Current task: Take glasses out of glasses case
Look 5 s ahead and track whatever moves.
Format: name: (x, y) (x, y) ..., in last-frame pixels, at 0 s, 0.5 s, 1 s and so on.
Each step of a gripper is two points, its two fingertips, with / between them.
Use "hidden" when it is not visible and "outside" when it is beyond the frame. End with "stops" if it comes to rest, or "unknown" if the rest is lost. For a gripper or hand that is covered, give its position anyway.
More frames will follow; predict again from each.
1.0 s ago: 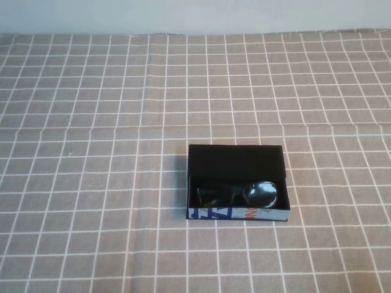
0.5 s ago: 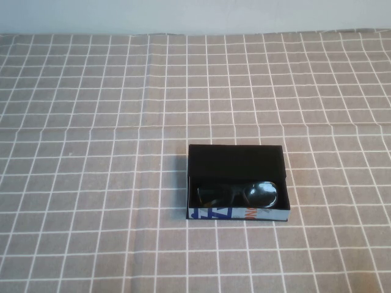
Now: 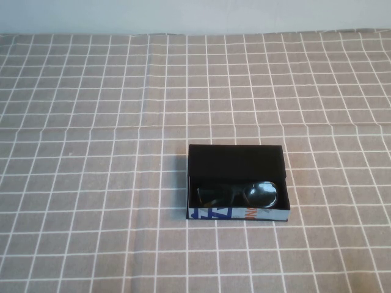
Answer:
black-framed glasses: (237, 195) (237, 195) (237, 195) (237, 196) (238, 199) (238, 201) (239, 202) (239, 203) (240, 195) (262, 164) (353, 168)
black robot gripper: outside outside outside outside outside (281, 205)/(266, 189) (267, 215)/(258, 196) (256, 224)/(252, 203) (251, 215)/(249, 196) (266, 169)/(260, 158) (347, 166)/(342, 153)

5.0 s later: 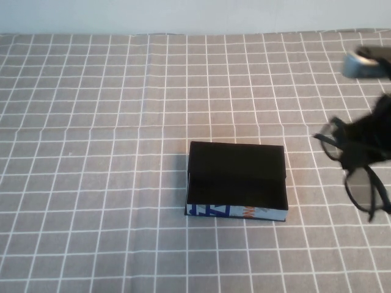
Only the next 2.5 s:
black-framed glasses: (353, 168) (341, 208) (332, 215) stops
black robot gripper: (347, 166)/(342, 153) (334, 206)/(327, 191) (327, 204)/(318, 185) outside outside outside

